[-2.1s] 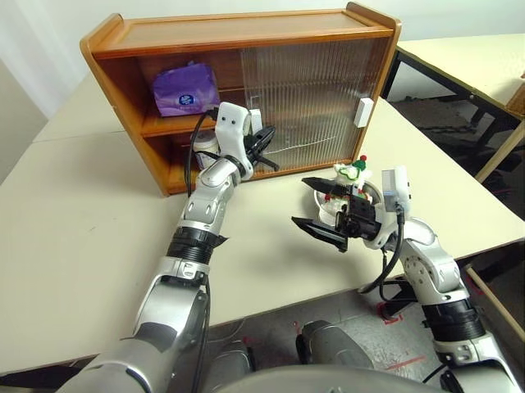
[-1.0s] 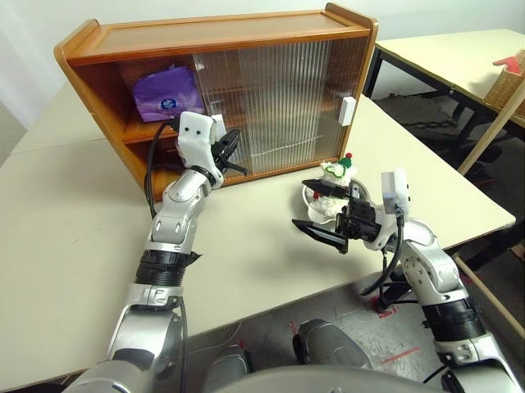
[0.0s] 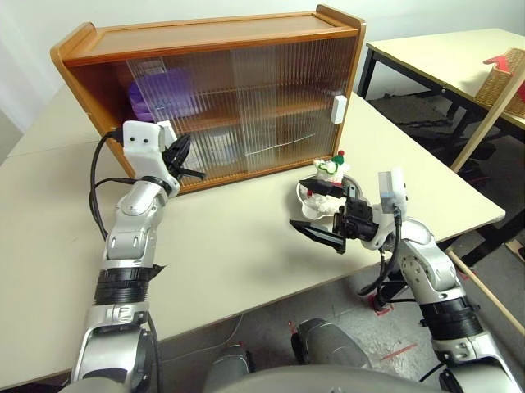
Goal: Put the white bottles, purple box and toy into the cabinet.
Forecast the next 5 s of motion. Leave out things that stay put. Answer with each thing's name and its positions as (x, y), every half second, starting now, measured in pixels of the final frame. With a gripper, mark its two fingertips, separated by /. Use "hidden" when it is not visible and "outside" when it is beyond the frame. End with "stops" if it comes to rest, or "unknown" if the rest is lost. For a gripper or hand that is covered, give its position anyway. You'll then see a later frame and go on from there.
ribbed glass sliding door: (212, 115) (197, 117) (186, 117) (196, 116) (202, 115) stops
cracked ribbed glass sliding door: (290, 105) (298, 104) (308, 103) (322, 105) (330, 106) (329, 105) (328, 105) (322, 106) (316, 106) stops
white plush toy with green hat: (326, 187) (331, 188) (337, 189) (348, 195) (354, 198) stops
steel bowl with ears: (329, 196) (333, 198) (339, 199) (349, 204) (355, 207) stops
left gripper: (186, 133)/(190, 136) (176, 137)/(181, 140) (171, 139)/(177, 143) (182, 154)/(199, 171) (194, 164)/(218, 195) (194, 165)/(219, 196) (194, 166)/(219, 196) (191, 167)/(216, 196) (189, 167)/(214, 196) (189, 167)/(214, 196) (191, 162)/(217, 192)
right gripper: (299, 181)/(289, 221) (299, 181)/(289, 221) (299, 182)/(290, 220) (326, 163)/(321, 182) (358, 141)/(356, 144) (380, 121)/(378, 125) (391, 111)/(389, 113) (382, 112)/(379, 115) (372, 114)/(370, 117) (364, 114)/(362, 118) (367, 115)/(365, 119)

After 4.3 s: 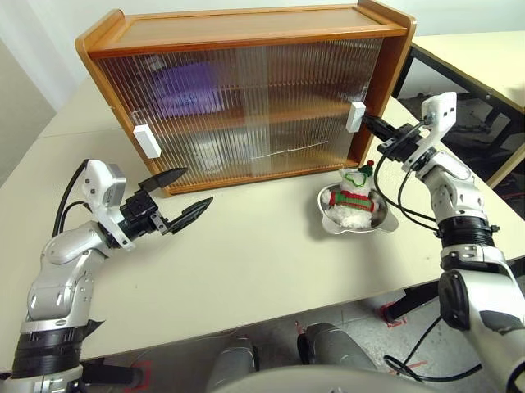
cracked ribbed glass sliding door: (310, 106) (313, 107) (315, 107) (319, 107) (303, 108) (287, 109) (252, 112) (226, 113) (219, 114) stops
left gripper: (188, 169)/(213, 197) (190, 164)/(216, 194) (192, 159)/(218, 190) (193, 156)/(220, 187) (193, 158)/(219, 190) (193, 161)/(217, 192) (194, 162)/(219, 193) (196, 163)/(221, 194) (196, 165)/(222, 195) stops
right gripper: (363, 114)/(361, 117) (366, 115)/(364, 118) (369, 116)/(366, 119) (374, 120)/(372, 123) (357, 122)/(355, 126) (340, 125)/(338, 129) (311, 126)/(309, 130) (291, 126)/(289, 130) (285, 126)/(283, 130) (315, 129)/(305, 143) (351, 152)/(333, 172)

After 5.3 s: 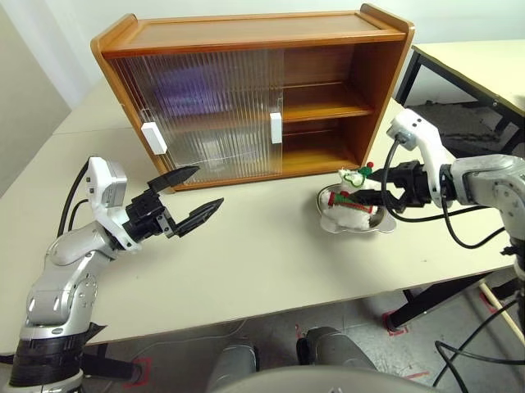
white plush toy with green hat: (350, 199) (352, 199) (354, 200) (353, 200) (351, 199) (350, 200) (350, 187) (349, 140) (339, 96) (334, 91) (326, 86)
left gripper: (200, 167)/(224, 198) (200, 167)/(224, 198) (199, 167)/(224, 198) (199, 165)/(223, 196) (198, 165)/(222, 196) (198, 166)/(222, 197) (199, 167)/(223, 198) (202, 168)/(225, 199) (205, 165)/(228, 196) (207, 156)/(231, 188) (207, 148)/(232, 179)
right gripper: (366, 175)/(348, 196) (365, 185)/(347, 202) (364, 194)/(346, 207) (358, 192)/(340, 205) (355, 192)/(339, 204) (350, 192)/(339, 200) (352, 180)/(342, 188) (352, 134)/(345, 139) (342, 92)/(336, 96) (337, 87)/(332, 91) (330, 83)/(325, 88)

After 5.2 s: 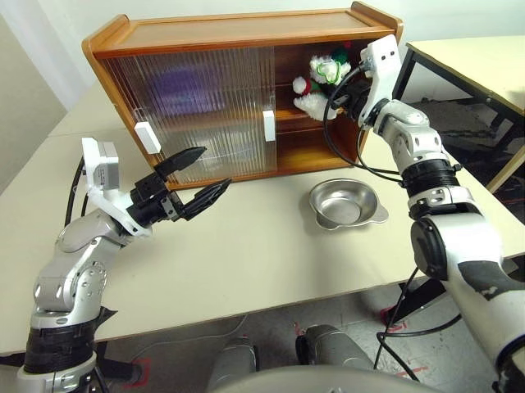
ribbed glass sliding door: (198, 115) (200, 115) (201, 115) (202, 115) (203, 116) (205, 117) (207, 118) stops
cracked ribbed glass sliding door: (212, 114) (216, 113) (217, 113) (217, 113) (218, 114) (220, 115) (222, 116) stops
white plush toy with green hat: (323, 85) (328, 80) (328, 76) (324, 73) (323, 73) (325, 79) (329, 84) stops
steel bowl with ears: (345, 204) (351, 208) (354, 210) (354, 210) (353, 209) (353, 209) (354, 209) (354, 210) (355, 210) (353, 212) (350, 212)
left gripper: (207, 147)/(232, 179) (206, 152)/(230, 184) (205, 156)/(229, 187) stops
right gripper: (327, 83)/(322, 88) (333, 78)/(327, 84) (339, 73)/(329, 80) (346, 67)/(328, 78) (352, 80)/(336, 98) (364, 130)/(353, 144) (385, 180)/(384, 185) (394, 207)/(398, 214) (390, 219)/(397, 229) (385, 218)/(391, 225) (382, 217)/(384, 220)

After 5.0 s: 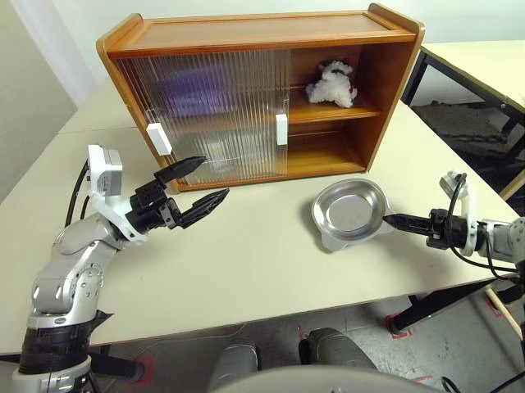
steel bowl with ears: (350, 212) (342, 200) (336, 184) (333, 169) (326, 156) (326, 151) (321, 147) (317, 144) (319, 142) (324, 140) (326, 139)
right gripper: (382, 217)/(384, 219) (374, 203)/(375, 205) (368, 188)/(369, 190) (362, 175)/(363, 177) (350, 163)/(351, 165) (347, 158)/(348, 161) (340, 155)/(341, 157) (335, 150)/(335, 153) (331, 146)/(331, 150) (324, 141)/(321, 146) (333, 145)/(332, 151)

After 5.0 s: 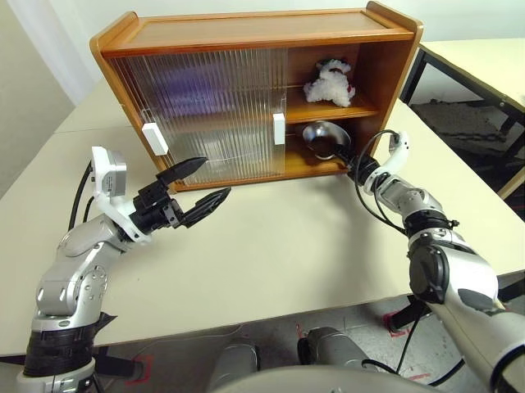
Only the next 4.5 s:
right gripper: (333, 145)/(332, 151) (333, 149)/(334, 154) (336, 159)/(337, 162) (317, 160)/(317, 163) (271, 138)/(272, 141) (262, 129)/(262, 133) (267, 129)/(268, 131) (280, 125)/(281, 128) (299, 119)/(299, 122) (313, 114)/(313, 117)

